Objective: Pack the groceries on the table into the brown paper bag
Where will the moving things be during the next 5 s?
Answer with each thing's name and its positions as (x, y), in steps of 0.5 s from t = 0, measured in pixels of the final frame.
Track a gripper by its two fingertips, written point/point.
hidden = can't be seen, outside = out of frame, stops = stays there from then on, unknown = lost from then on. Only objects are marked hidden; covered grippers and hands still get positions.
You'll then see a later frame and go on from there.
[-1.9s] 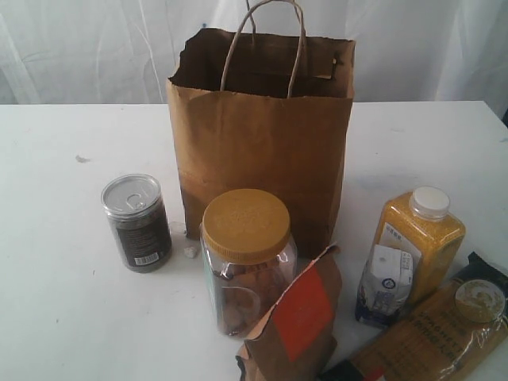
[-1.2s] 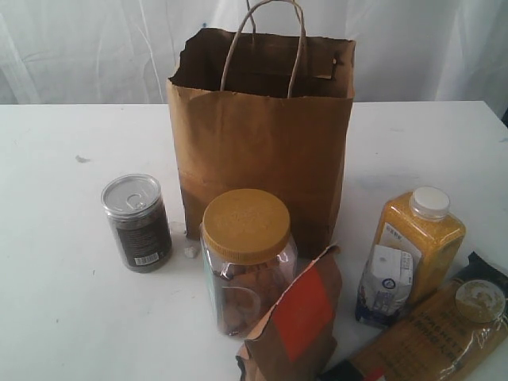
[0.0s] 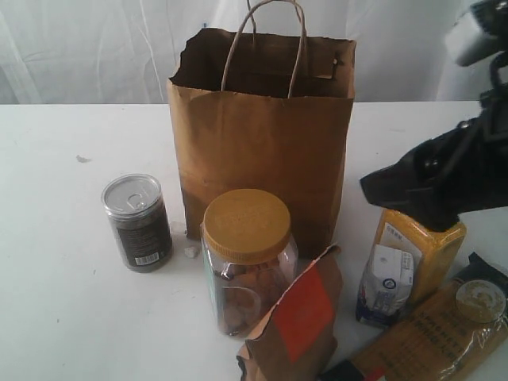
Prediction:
clear nut jar with yellow lid: (248, 261) (248, 261) (248, 261) (248, 261) (248, 261) (248, 261) (248, 256) (248, 247) (291, 217) (358, 168) (418, 83)
robot's right gripper: (358, 198)/(420, 162) (247, 209)/(297, 160) (197, 228)/(270, 185) (205, 236)/(272, 191) (203, 241)/(269, 197) (204, 251)/(270, 208) (202, 246)/(267, 213) (201, 224)/(275, 197) (225, 158)/(311, 132) (316, 108)/(413, 80) outside

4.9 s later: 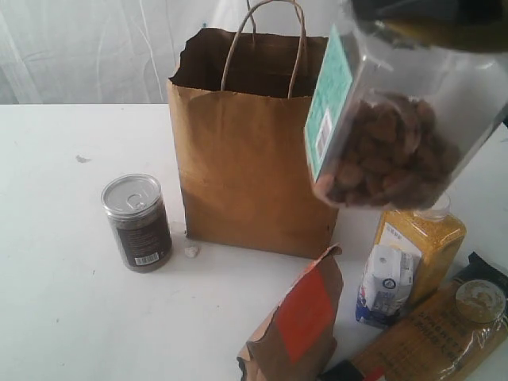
clear nut jar with yellow lid: (413, 99) (437, 20) (379, 12) (308, 16) (282, 43) (274, 78) (273, 105) (277, 123) (280, 142) hidden hidden
brown paper bag with handles: (261, 145) (261, 145) (261, 145) (256, 143) (262, 149) (260, 150) (261, 151) (264, 152) (267, 154) (272, 154) (272, 154)
robot's right gripper: outside outside outside outside outside (224, 48)/(295, 22) (232, 99)/(299, 81) (240, 125)/(308, 112) (239, 123)/(307, 111) (239, 117)/(314, 103) (249, 51)/(326, 43)

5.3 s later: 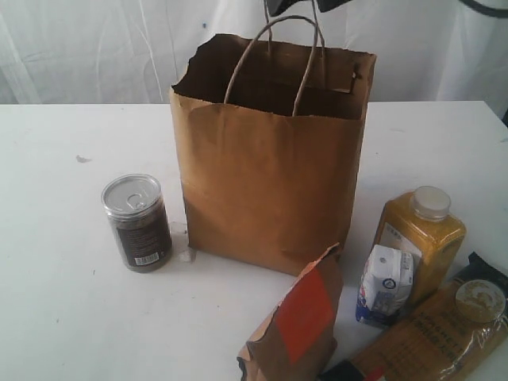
robot's right gripper: (275, 2)/outside outside outside outside outside (503, 273)/(503, 273) (503, 274)/(503, 274) (497, 318)/(497, 318) (502, 319)/(502, 319) stops

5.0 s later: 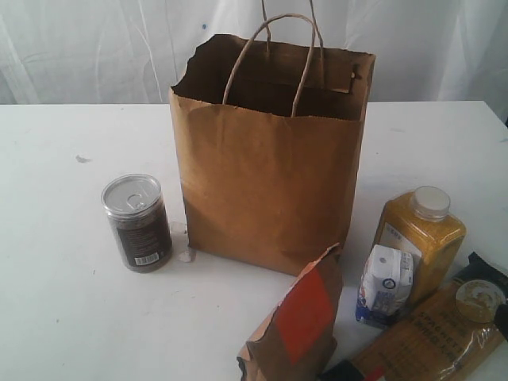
dark can with silver lid: (137, 223) (137, 223) (137, 223) (137, 223) (137, 223) (137, 223) (137, 223) (137, 223) (127, 227) (98, 180) (132, 73)
robot's left gripper: outside outside outside outside outside/(18, 181) (53, 166)/(121, 174) (99, 139)/(166, 156) (108, 160)/(171, 178) (119, 162)/(169, 176) (65, 101)/(125, 123) outside
robot's right gripper: (502, 319)/(502, 319) (502, 319)/(502, 319) (502, 319)/(502, 319) (502, 319)/(502, 319) (502, 319)/(502, 319) outside stops

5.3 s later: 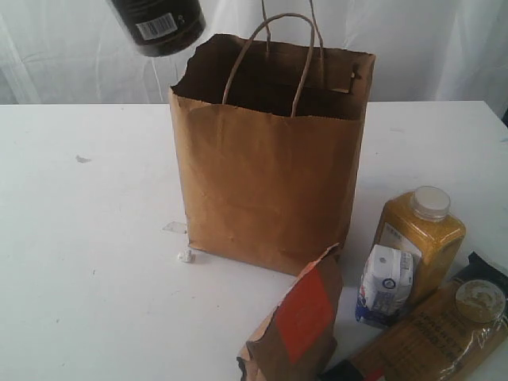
dark can with silver lid: (152, 8) (189, 36) (213, 71) (228, 91) (251, 93) (285, 94) (257, 93) (216, 92) (214, 82) (213, 57) (199, 35)
brown paper bag with handles: (270, 154) (270, 154) (270, 154) (270, 154) (275, 157) (281, 161) (279, 160) (275, 159) stops
robot's left gripper: outside outside outside/(256, 9) (212, 24)/(263, 36) outside/(295, 10) (264, 10)/(319, 24) (208, 12)/(263, 34) (203, 8)/(259, 28) outside/(254, 13) outside outside

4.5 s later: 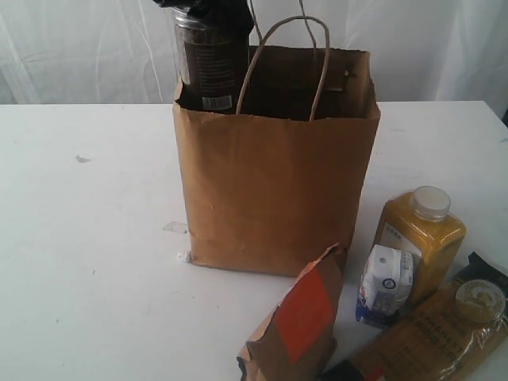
dark can with silver lid: (213, 57) (199, 35) (194, 17) (217, 25) (240, 64) (236, 94) (211, 117) hidden hidden hidden hidden
brown paper bag with handles: (275, 159) (275, 159) (275, 159) (275, 159) (275, 159) (273, 160) (262, 160) (256, 161) (271, 162) stops
robot's left gripper: outside outside outside outside outside (221, 34)/(277, 45) (203, 27)/(266, 42) (193, 21)/(264, 42) (196, 3)/(269, 18) outside outside

